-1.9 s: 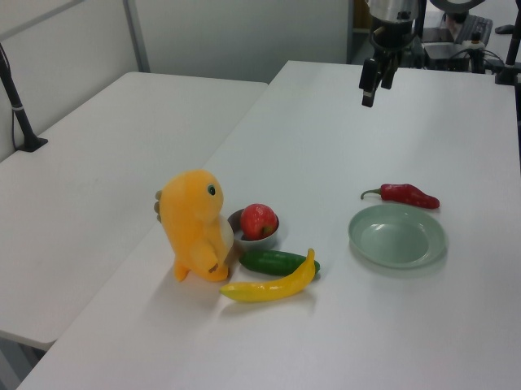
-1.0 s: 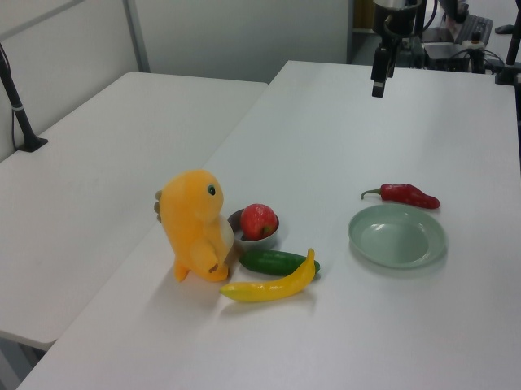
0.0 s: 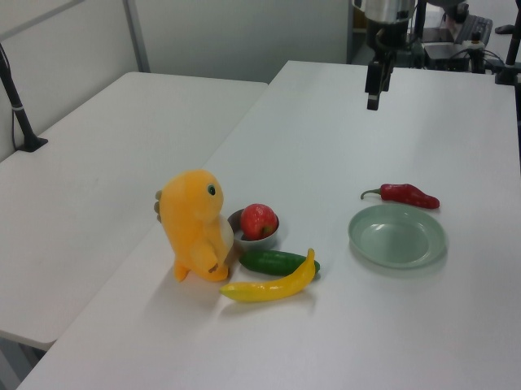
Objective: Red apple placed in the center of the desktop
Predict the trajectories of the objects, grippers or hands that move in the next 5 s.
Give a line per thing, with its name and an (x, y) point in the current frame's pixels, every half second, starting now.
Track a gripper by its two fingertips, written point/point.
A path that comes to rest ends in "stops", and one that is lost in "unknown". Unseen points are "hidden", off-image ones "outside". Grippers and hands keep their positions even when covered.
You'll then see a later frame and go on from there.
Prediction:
gripper: (382, 92)/(372, 109) (338, 125)/(333, 145) (308, 144)/(317, 167) (278, 171)/(289, 195) (262, 186)/(272, 211) (258, 195)/(269, 221) (258, 201)/(270, 227) (257, 201)/(272, 228) (252, 201)/(266, 229) (252, 209)/(262, 229) (250, 205)/(260, 225)

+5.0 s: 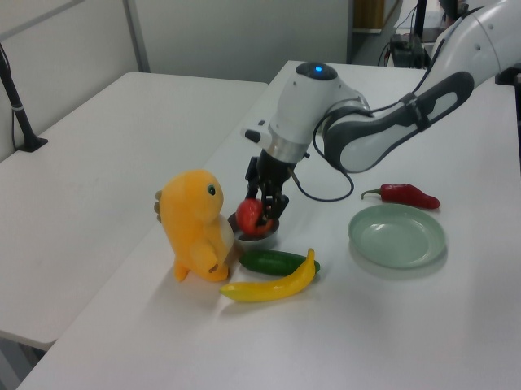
red apple: (254, 217) (262, 163) (314, 148) (367, 129) (395, 134) (393, 155) (390, 157) (388, 156) (386, 155) (379, 155) (372, 157)
gripper: (249, 202)/(259, 223) (255, 147)/(264, 168) (313, 134)/(321, 153) (369, 119)/(373, 134) (395, 123)/(396, 137) (392, 145)/(394, 160) (390, 149)/(392, 163) (387, 145)/(388, 159) (386, 145)/(387, 159) (379, 143)/(380, 158) (372, 146)/(372, 160)

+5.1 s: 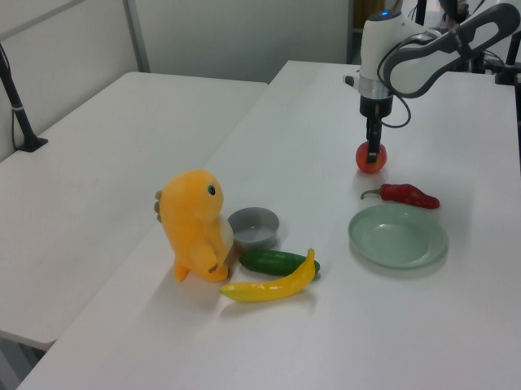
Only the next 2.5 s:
gripper: (372, 147)/(372, 161) (372, 144)/(372, 162) (370, 139)/(370, 158) (363, 117)/(362, 135) (368, 77)/(350, 88) (391, 63)/(379, 78)

